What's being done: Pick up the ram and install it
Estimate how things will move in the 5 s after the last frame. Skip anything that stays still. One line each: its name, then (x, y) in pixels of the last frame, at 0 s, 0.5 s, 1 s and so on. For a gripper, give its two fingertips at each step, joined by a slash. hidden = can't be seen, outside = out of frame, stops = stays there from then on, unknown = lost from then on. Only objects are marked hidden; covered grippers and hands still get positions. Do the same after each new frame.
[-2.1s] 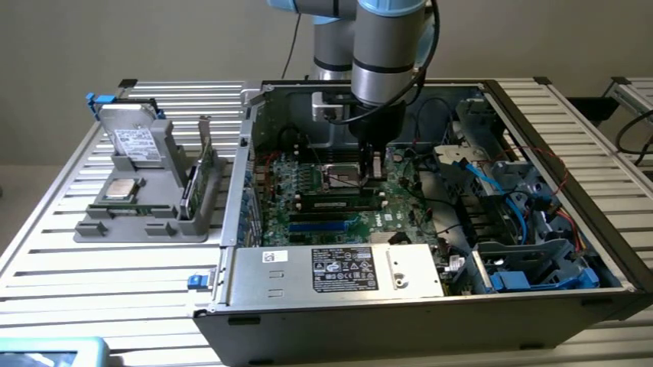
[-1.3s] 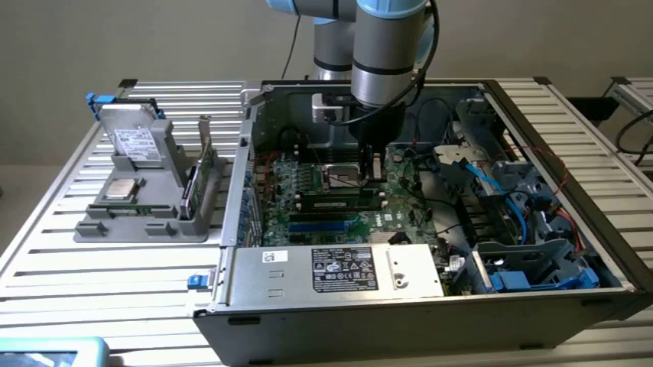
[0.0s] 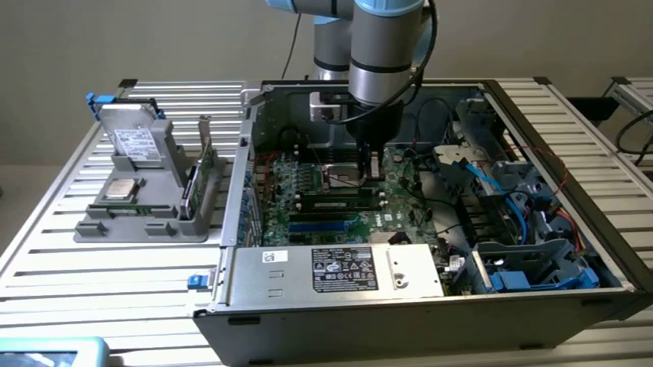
gripper: (364, 196)/(364, 196) (358, 194)/(358, 194) (349, 194)/(349, 195) (340, 195)/(340, 195) (335, 195)/(335, 196) (330, 196)/(330, 196) stops

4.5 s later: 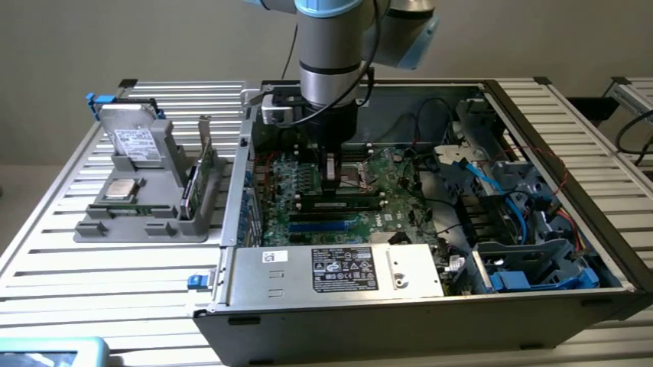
gripper: (328, 197)/(328, 197) (328, 197)/(328, 198) (328, 198)/(328, 199) (329, 197)/(329, 197) (331, 192)/(331, 193) (336, 191)/(336, 191) (341, 190)/(341, 190) stops

